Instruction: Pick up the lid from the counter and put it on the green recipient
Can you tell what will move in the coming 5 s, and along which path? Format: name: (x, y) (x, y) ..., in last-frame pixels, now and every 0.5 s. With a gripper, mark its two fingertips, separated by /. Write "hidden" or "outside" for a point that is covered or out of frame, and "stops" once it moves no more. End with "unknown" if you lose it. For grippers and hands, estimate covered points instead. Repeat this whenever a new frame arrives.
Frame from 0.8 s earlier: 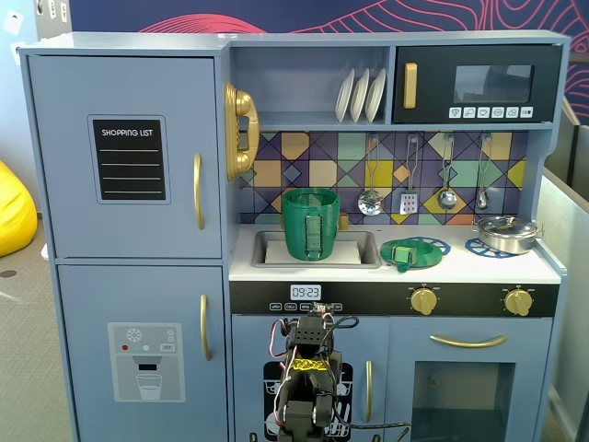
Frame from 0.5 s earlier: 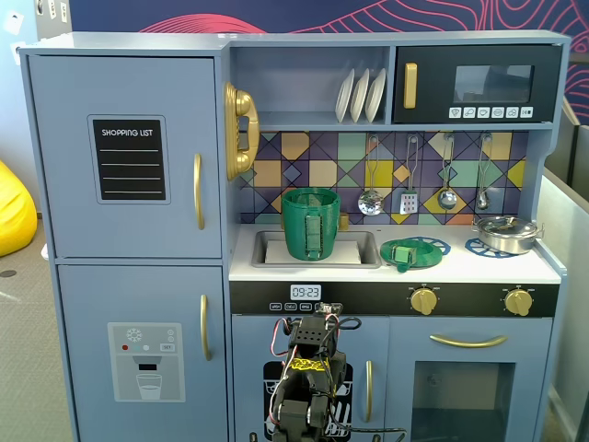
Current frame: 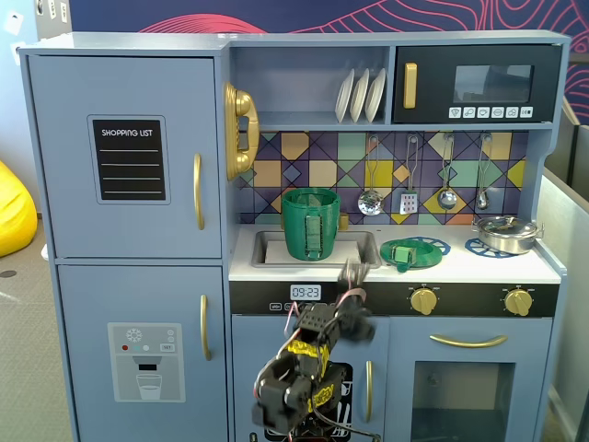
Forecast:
green lid: (410, 254) (410, 254) (410, 254) (410, 254) (371, 223) (332, 191) (315, 184) (311, 193) stops
black robot gripper: (364, 263)/(348, 261) (379, 259)/(364, 257) (395, 255)/(379, 254) (411, 251)/(395, 250) (375, 221)/(361, 220) (338, 190)/(327, 190) (322, 182)/(311, 182) (322, 190)/(308, 190) (322, 210)/(307, 210) (322, 240)/(307, 240) (323, 269)/(307, 269)

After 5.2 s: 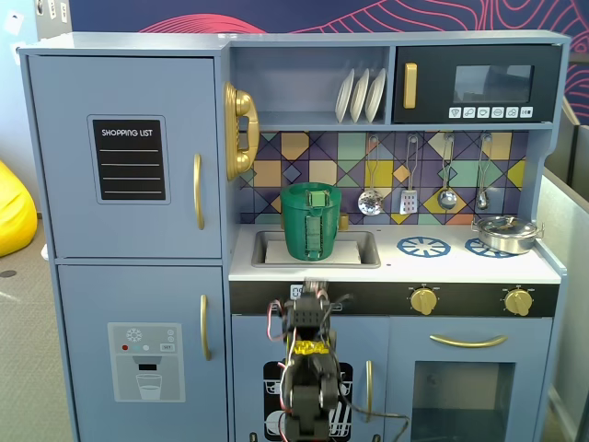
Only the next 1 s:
black robot gripper: (323, 281)/(307, 281) (319, 292)/(308, 292) (315, 303)/(309, 303)

